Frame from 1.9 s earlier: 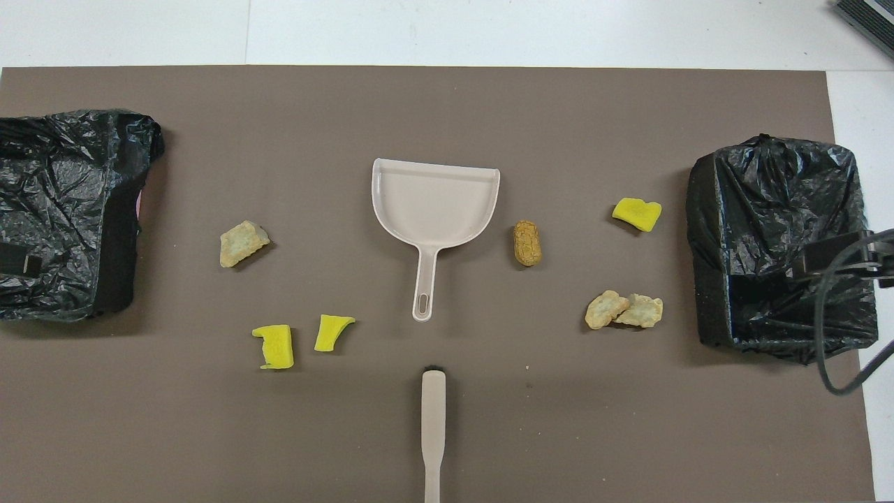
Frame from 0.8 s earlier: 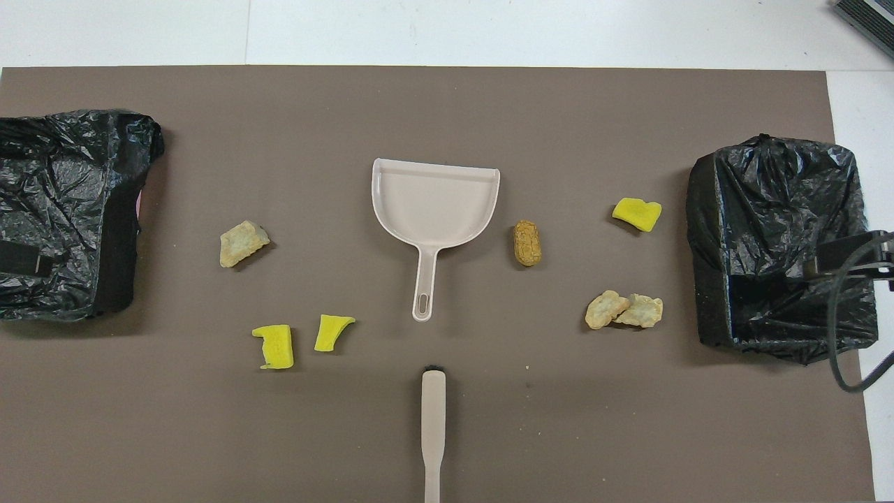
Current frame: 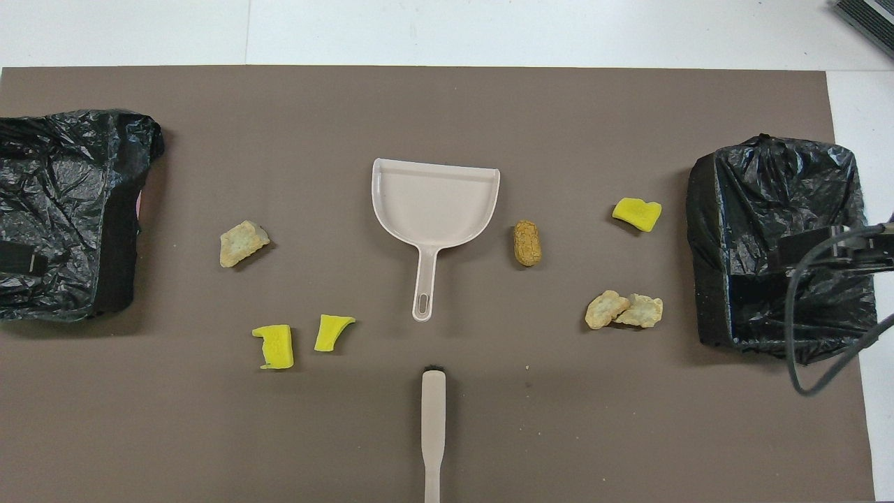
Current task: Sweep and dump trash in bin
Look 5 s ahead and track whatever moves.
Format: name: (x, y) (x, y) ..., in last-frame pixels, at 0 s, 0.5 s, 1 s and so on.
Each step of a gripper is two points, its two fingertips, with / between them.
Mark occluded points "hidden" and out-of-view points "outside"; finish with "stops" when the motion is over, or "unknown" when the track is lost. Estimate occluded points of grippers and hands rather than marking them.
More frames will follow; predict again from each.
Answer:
beige dustpan: (433, 218) (433, 218) (433, 218) (433, 218) (433, 218) (433, 218) (433, 219) (438, 217) (465, 191) (503, 193) (511, 213)
robot's left gripper: (39, 267)/outside (42, 267)/outside (45, 269)/outside (80, 304)/outside (126, 342)/(52, 337) (144, 353)/(74, 347) (154, 364)/(83, 356) (158, 366)/(112, 360) (190, 371)/(155, 367) (283, 409)/(214, 399) (358, 452)/(293, 443)
robot's right gripper: (849, 260)/(768, 259) (799, 235)/(719, 238) (662, 228)/(592, 225) (541, 235)/(480, 229) (471, 250)/(418, 244) (461, 269)/(418, 263) (451, 284)/(420, 281) (445, 277)/(427, 276) (522, 248)/(504, 255) (587, 229)/(577, 244) (597, 224)/(597, 242)

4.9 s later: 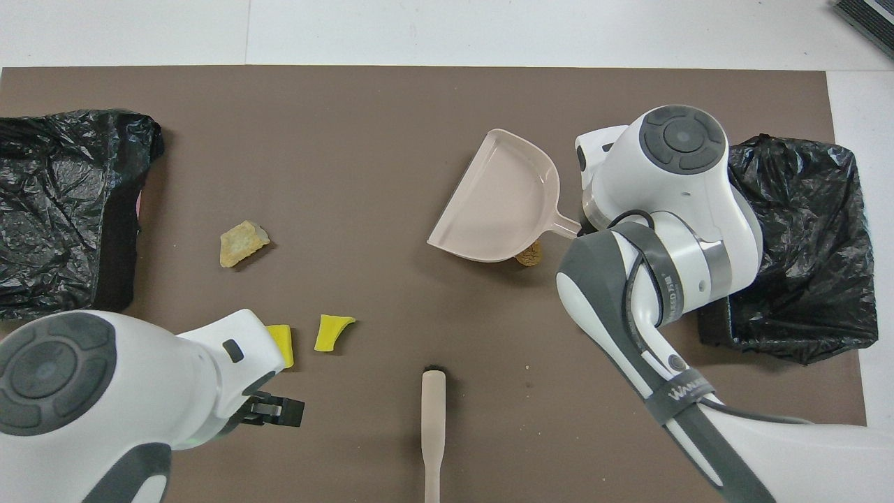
beige dustpan: (511, 204) (511, 245) (511, 274) (513, 269) (515, 266) (513, 265) (510, 263) (507, 263) (503, 265) stops
beige hand brush: (433, 447) (433, 447) (433, 447) (433, 447) (433, 447) (438, 449) (435, 444) (414, 429) (390, 414) stops
robot's left gripper: (342, 440)/(276, 431) (417, 498)/(354, 491) outside (455, 499)/(400, 495) outside/(409, 500) outside/(418, 499) (439, 492)/(424, 490) (406, 452)/(391, 454) (403, 457)/(388, 459) (402, 468)/(388, 469) (396, 468)/(390, 468)
robot's right gripper: (594, 226)/(593, 244) (587, 239)/(590, 257) (589, 245)/(591, 263) (589, 248)/(590, 266) (595, 242)/(597, 260) (594, 243)/(596, 261) (588, 243)/(589, 262) (587, 245)/(588, 263) (577, 254)/(577, 272) stops

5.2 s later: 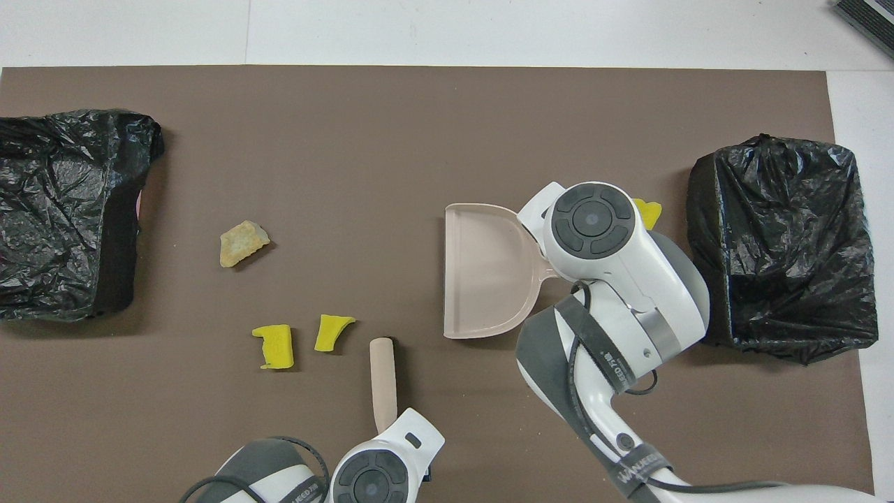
beige dustpan: (503, 270) (499, 287) (498, 290) (492, 294) (486, 299) (467, 305) (455, 309) stops
beige hand brush: (386, 421) (386, 422) (385, 426) (389, 428) (358, 412) (296, 396) (259, 392) (260, 395) (305, 380) (387, 381) (406, 365)
larger yellow sponge piece: (275, 347) (275, 347) (275, 347) (275, 347) (275, 347) hidden (275, 347) (281, 344) (325, 335) (403, 333) (425, 324)
smaller yellow sponge piece: (332, 331) (332, 331) (332, 331) (332, 331) (332, 331) (332, 331) (332, 331) (333, 331) (350, 330) (429, 326) (455, 330)
robot's left gripper: (395, 469)/(389, 470) (402, 469)/(383, 471) (403, 469)/(383, 471) (404, 470)/(388, 471) (377, 451)/(361, 454) (315, 426)/(299, 433) (282, 421)/(266, 429) (282, 422)/(267, 430) (328, 410)/(313, 415) (417, 417)/(402, 420) (416, 389)/(400, 392)
robot's right gripper: (582, 258)/(582, 276) (576, 273)/(576, 292) (575, 275)/(575, 293) (568, 280)/(568, 298) (562, 288)/(562, 306) (539, 291)/(540, 309) (530, 291)/(531, 309) stops

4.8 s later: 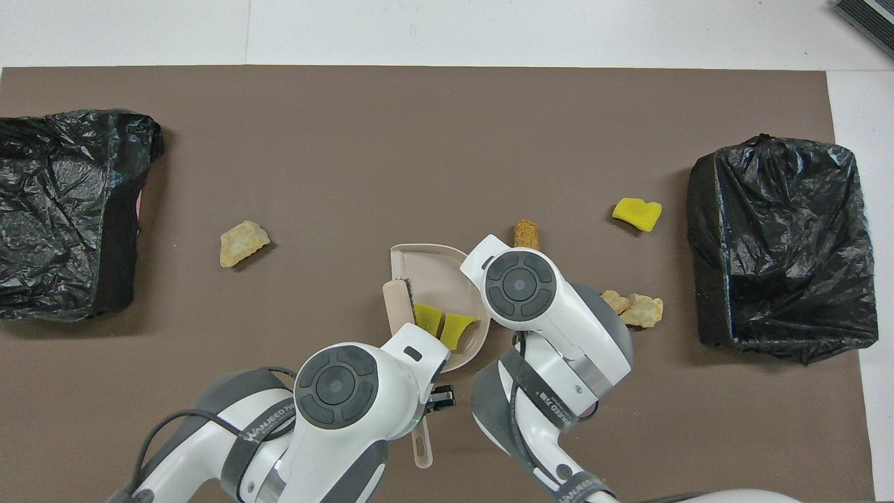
beige dustpan: (451, 309) (451, 309) (451, 309) (451, 309) (451, 309) (449, 309) (448, 306) (457, 306) (464, 291) (507, 275) (559, 279)
beige hand brush: (409, 369) (384, 350) (239, 257) (186, 250) (222, 260) (292, 291) (355, 317) (394, 331) (383, 351) (377, 400) (382, 414)
larger yellow sponge piece: (426, 324) (423, 324) (422, 326) (422, 326) (422, 326) (421, 325) (419, 324) (437, 337) (444, 327) (490, 315) (540, 314)
smaller yellow sponge piece: (455, 330) (455, 330) (455, 330) (455, 330) (455, 330) (455, 329) (451, 327) (468, 331) (476, 320) (523, 307) (574, 308)
tan stone-like chunk: (243, 243) (243, 243) hidden (244, 243) (264, 246) (327, 268) hidden (415, 289) (424, 278) (398, 301) (393, 299)
robot's left gripper: (428, 402)/(413, 405) (351, 347)/(335, 350) (237, 295)/(221, 295) (191, 288)/(175, 287) (225, 298)/(210, 295) (294, 329)/(280, 324) (366, 368)/(353, 361) (402, 378)/(388, 370) (382, 387)/(366, 382) (382, 446)/(366, 445) (392, 462)/(376, 461)
robot's right gripper: (528, 290)/(529, 307) (528, 290)/(529, 307) (528, 290)/(529, 307) (528, 290)/(529, 307) (528, 290)/(529, 307) (528, 290)/(529, 307) (525, 289)/(526, 306) (537, 288)/(538, 305) (542, 278)/(543, 295) (584, 257)/(585, 276) (655, 248)/(659, 267)

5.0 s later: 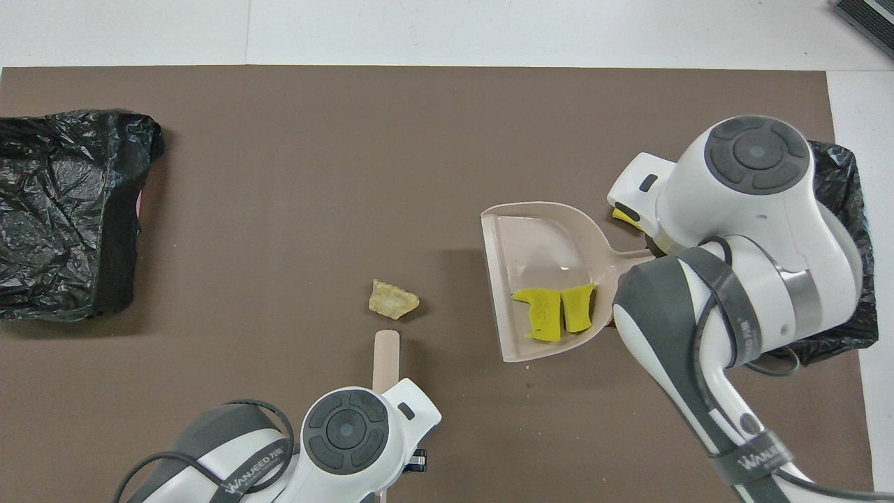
beige dustpan: (562, 278) (521, 292) (494, 300) (486, 300) (476, 302) (468, 302) (466, 297) (489, 284) (578, 272) (693, 264) (774, 259)
beige hand brush: (383, 415) (367, 397) (355, 380) (352, 364) (363, 355) (401, 368) (427, 391) (426, 426) (430, 463) (436, 469) (439, 471)
larger yellow sponge piece: (542, 313) (503, 323) (475, 329) (466, 328) (457, 330) (459, 334) (466, 335) (490, 321) (594, 309) (712, 301) (797, 296)
smaller yellow sponge piece: (577, 307) (538, 319) (510, 325) (499, 326) (486, 331) (479, 331) (475, 325) (498, 312) (600, 300) (707, 296) (790, 292)
tan stone-like chunk: (393, 299) (396, 291) (396, 292) (394, 296) (407, 294) (440, 293) (462, 286) (487, 272) (577, 256) (685, 246) (772, 242)
robot's left gripper: (392, 462)/(376, 461) (385, 453)/(369, 453) (367, 406)/(352, 408) (353, 385)/(338, 387) (393, 394)/(379, 393) (437, 407)/(422, 406) (443, 441)/(427, 442) (446, 488)/(429, 491) outside outside outside
robot's right gripper: (653, 247)/(657, 266) (629, 266)/(633, 285) (574, 275)/(577, 293) (568, 281)/(569, 298) (551, 290)/(551, 308) (546, 291)/(546, 308) (547, 282)/(547, 300) (585, 255)/(587, 273) (673, 235)/(679, 254) (790, 223)/(798, 243) outside

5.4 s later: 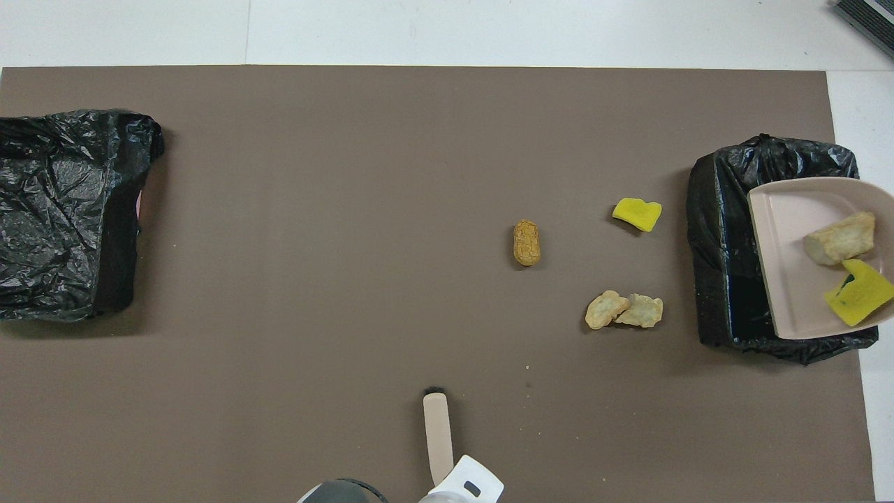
beige dustpan: (834, 254) (865, 246) (864, 248) (858, 245) (857, 243) (865, 230) (881, 214) (876, 220) (839, 233) (785, 238) (750, 242)
larger yellow sponge piece: (860, 293) (840, 292) (829, 296) (831, 296) (839, 297) (846, 278) (862, 263) (840, 281) (796, 312) stops
smaller yellow sponge piece: (854, 289) (841, 281) (833, 284) (834, 284) (838, 282) (841, 263) (858, 247) (823, 273) (756, 317) stops
tan stone-like chunk: (840, 239) (844, 239) (819, 243) (812, 244) (789, 248) (745, 252) (756, 253) (757, 253) (757, 253) hidden hidden
robot's left gripper: outside (464, 438)/(409, 449) (413, 367)/(356, 376) (321, 308)/(255, 314) (233, 278)/(161, 287) (156, 260)/(77, 270) (113, 243)/(31, 253) (104, 239)/(21, 250) (103, 242)/(20, 252) (102, 255)/(20, 252) (90, 255)/(8, 253)
robot's right gripper: outside outside outside outside outside outside outside outside outside outside (765, 235)/(765, 255)

